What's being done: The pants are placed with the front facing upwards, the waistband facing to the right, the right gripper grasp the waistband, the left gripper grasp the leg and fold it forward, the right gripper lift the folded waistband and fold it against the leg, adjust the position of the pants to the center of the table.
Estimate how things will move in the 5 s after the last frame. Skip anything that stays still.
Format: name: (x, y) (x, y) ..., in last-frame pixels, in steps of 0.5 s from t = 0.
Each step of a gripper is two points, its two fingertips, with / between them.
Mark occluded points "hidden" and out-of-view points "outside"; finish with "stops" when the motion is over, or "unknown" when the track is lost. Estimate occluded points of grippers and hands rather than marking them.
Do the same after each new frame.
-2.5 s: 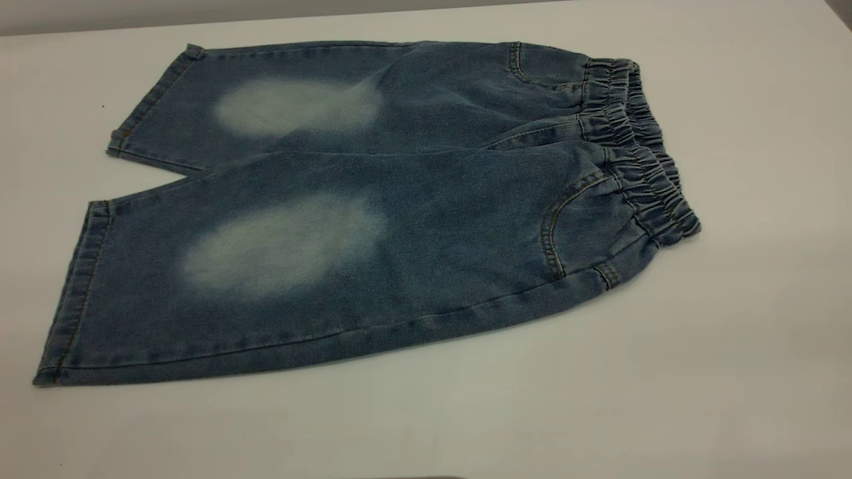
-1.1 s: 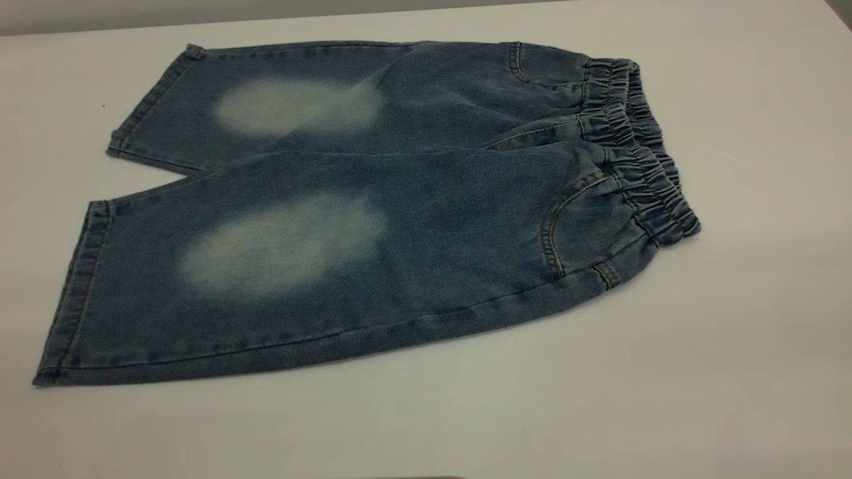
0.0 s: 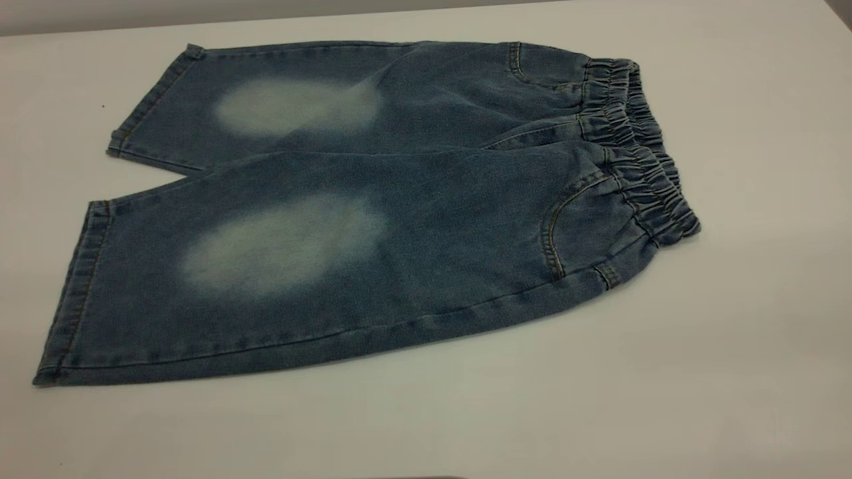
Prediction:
blue denim pants: (362, 197) (362, 197) (362, 197) (362, 197) (362, 197) (361, 197) (357, 197) (349, 196) (339, 194) (336, 192) (345, 193)
robot's right gripper: outside outside outside outside/(823, 29) (713, 135)/(753, 172) (681, 202)/(717, 236) (659, 195)/(691, 228) (605, 176)/(627, 212) (588, 120)/(604, 160) (603, 74)/(614, 115) (612, 83)/(624, 122)

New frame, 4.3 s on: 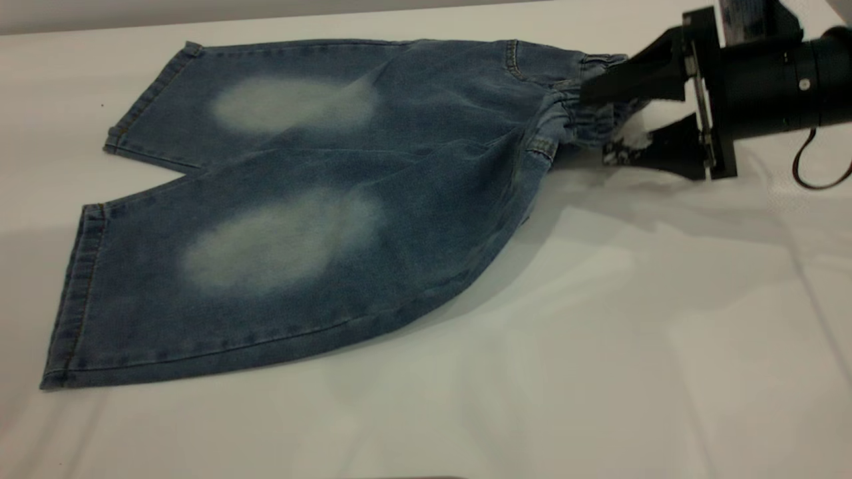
blue denim pants: (333, 192) (343, 193) (348, 193) (352, 194) (346, 197) (337, 200) (329, 204) stops
robot's left gripper: outside outside outside outside outside outside outside outside/(30, 216) outside/(59, 275) outside/(63, 332) (29, 327)/(53, 326)
robot's right gripper: (589, 93)/(602, 133) (620, 116)/(639, 152) (620, 120)/(640, 155) (630, 156)/(652, 171) (626, 155)/(642, 171) (630, 170)/(636, 182) (611, 198)/(613, 200) (607, 177)/(608, 179) stops

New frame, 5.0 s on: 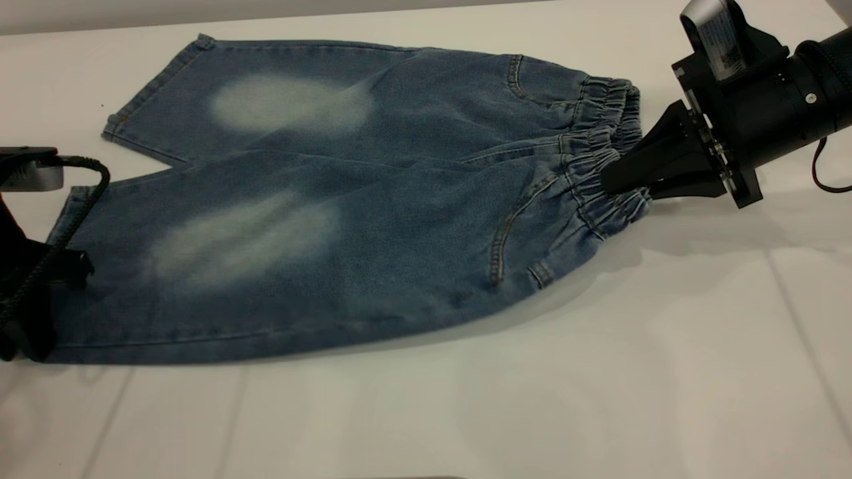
blue denim pants: (328, 198) (349, 157) (362, 114) (371, 112) (374, 117) (376, 118) (377, 119) (375, 116) (368, 110) (364, 102) (375, 91)
robot's left gripper: (29, 327)/(53, 326) (25, 218)/(31, 217) (64, 41)/(71, 41) (102, 54)/(108, 55) (101, 53)/(107, 54) (101, 54)/(107, 55) (101, 54)/(107, 55) (101, 54)/(107, 55) (101, 54)/(107, 55) outside outside
robot's right gripper: (607, 178)/(608, 180) (629, 159)/(631, 161) (629, 101)/(630, 104) (633, 95)/(635, 99) (644, 121)/(670, 150) (691, 192)/(734, 231) (643, 135)/(671, 180) (611, 148)/(640, 192) (605, 130)/(612, 147) (598, 85)/(600, 88) outside

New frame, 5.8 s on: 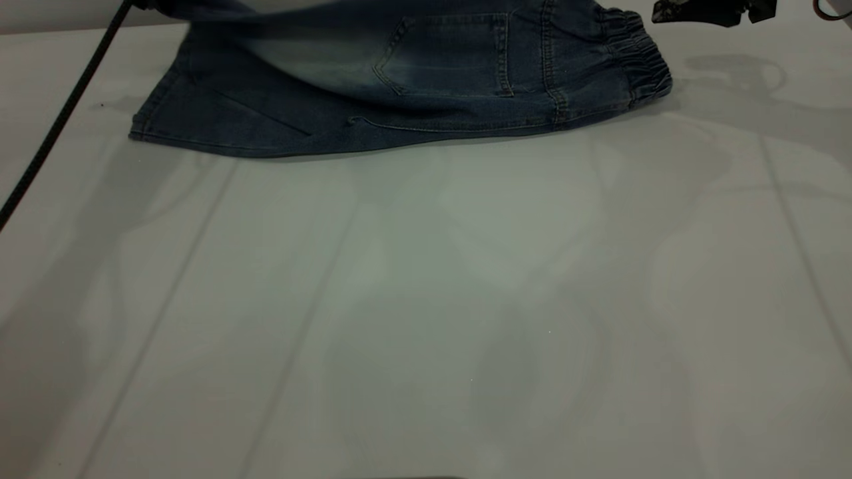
blue denim pants: (395, 72) (395, 80) (395, 80) (391, 76) (384, 68) (382, 67) (387, 77) (389, 86) (372, 88) (368, 89) (359, 96)
robot's left gripper: outside outside outside outside outside (349, 55)/(393, 70) (405, 68)/(449, 84) outside/(295, 2) (239, 84)/(286, 91) (245, 66)/(291, 74) outside
robot's right gripper: outside (627, 29)/(660, 64) (628, 59)/(659, 95) (613, 54)/(628, 85) (610, 39)/(612, 45) outside outside outside outside outside (367, 21)/(373, 23)

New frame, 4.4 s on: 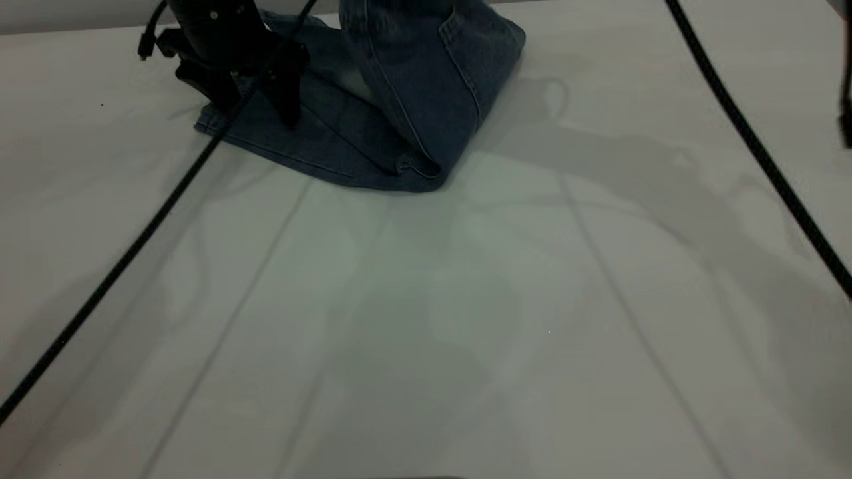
blue denim pants: (369, 88) (359, 96) (357, 97) (353, 100) (353, 100) (361, 100) (375, 101) stops
robot's left gripper: (250, 75)/(297, 81) outside outside outside (341, 75)/(354, 108) (369, 81)/(411, 96) (415, 56)/(462, 65) outside outside outside outside
robot's right gripper: outside (372, 15)/(377, 17) (313, 9)/(355, 32) outside outside outside outside outside outside outside outside

